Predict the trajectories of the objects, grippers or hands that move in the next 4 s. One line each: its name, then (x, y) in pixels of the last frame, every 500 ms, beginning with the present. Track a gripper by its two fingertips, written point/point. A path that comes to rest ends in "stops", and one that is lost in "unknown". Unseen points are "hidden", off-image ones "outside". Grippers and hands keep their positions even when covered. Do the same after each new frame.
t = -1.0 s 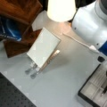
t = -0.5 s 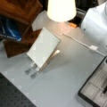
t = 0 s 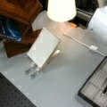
gripper: outside outside outside outside outside (85, 45)/(104, 48) (73, 43)/(90, 48) (67, 42)/(82, 48) (65, 39)/(81, 45)

